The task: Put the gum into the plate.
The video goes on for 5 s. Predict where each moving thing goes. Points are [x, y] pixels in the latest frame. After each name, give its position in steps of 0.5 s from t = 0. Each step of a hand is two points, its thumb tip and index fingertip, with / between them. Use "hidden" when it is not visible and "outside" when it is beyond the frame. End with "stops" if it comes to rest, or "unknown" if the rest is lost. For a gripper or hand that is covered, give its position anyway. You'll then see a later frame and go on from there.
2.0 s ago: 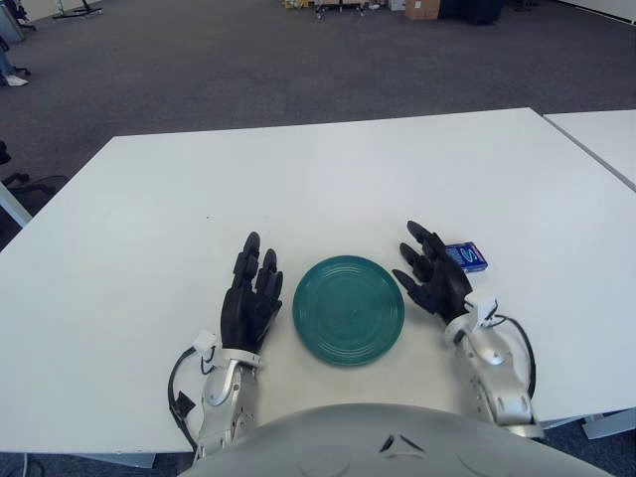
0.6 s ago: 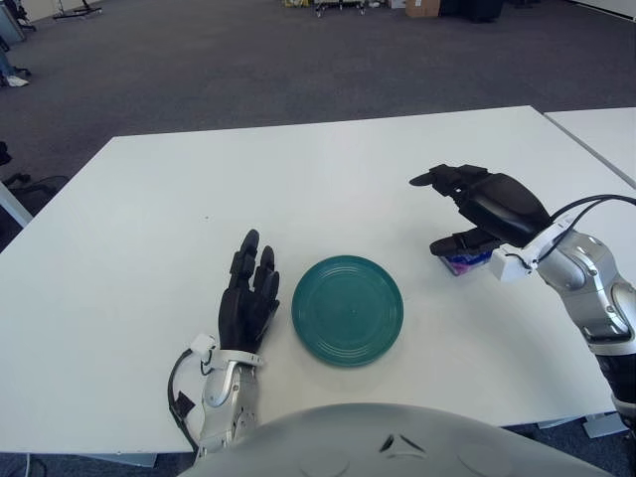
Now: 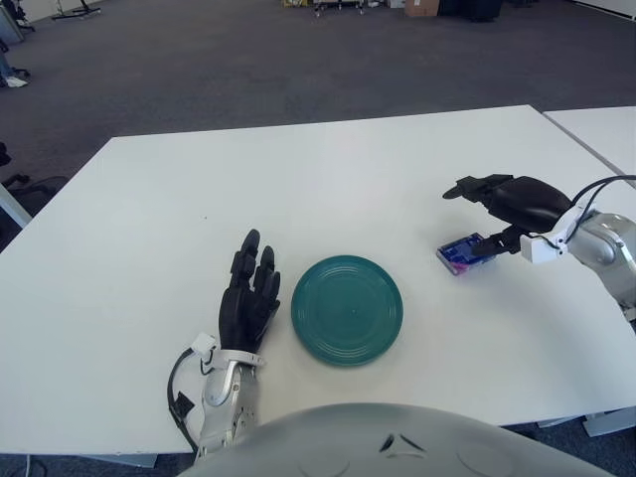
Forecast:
blue gum pack: [466, 253] [466, 253] [466, 253] [465, 253] [465, 250] [463, 245] [459, 239] [458, 238] [458, 238] [456, 231] [449, 216]
right robot hand: [473, 249]/[444, 196] [469, 266]/[437, 217] [471, 282]/[440, 235] [459, 290]/[430, 241] [449, 281]/[426, 235] [440, 268]/[425, 228] [433, 261]/[428, 231] [429, 258]/[427, 235] [429, 256]/[428, 238] [427, 251]/[425, 232] [422, 239]/[417, 216]

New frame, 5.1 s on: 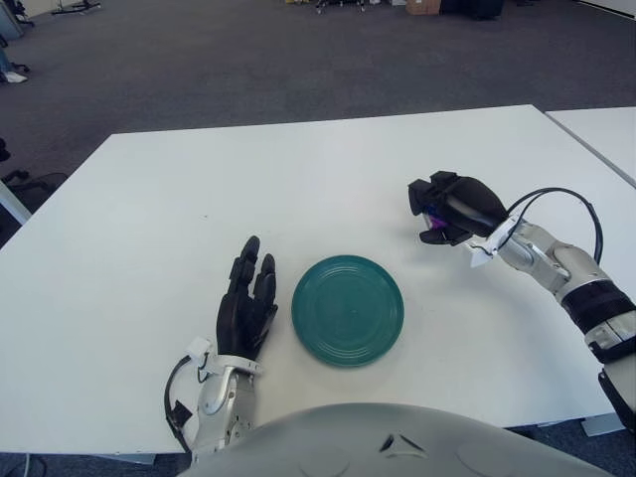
blue gum pack: [448, 213] [443, 199] [438, 191] [410, 221] [387, 247] [377, 269] [368, 291] [362, 303] [360, 313] stops
right robot hand: [421, 236]/[415, 213] [415, 225]/[408, 200] [411, 219]/[402, 192] [390, 253]/[375, 225] [374, 283]/[354, 253] [364, 306]/[344, 277] [355, 330]/[334, 300] [351, 344]/[331, 311] [361, 351]/[319, 309] [366, 346]/[310, 295] [367, 335]/[305, 277]

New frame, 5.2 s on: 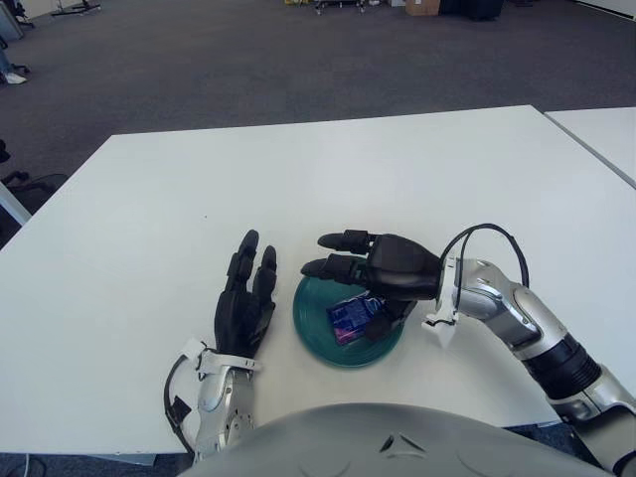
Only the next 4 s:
left robot hand: [270, 247]/[252, 232] [269, 247]/[249, 232] [269, 249]/[253, 234] [268, 253]/[252, 237] [269, 256]/[253, 239] [272, 260]/[257, 241] [273, 262]/[262, 242] [276, 263]/[264, 244] [277, 265]/[266, 245]
right robot hand: [368, 331]/[303, 270] [358, 295]/[318, 231] [390, 231]/[374, 180] [418, 216]/[420, 185] [425, 216]/[438, 197] [420, 229]/[431, 210] [429, 244]/[426, 216] [422, 248]/[423, 216] [422, 253]/[429, 216]

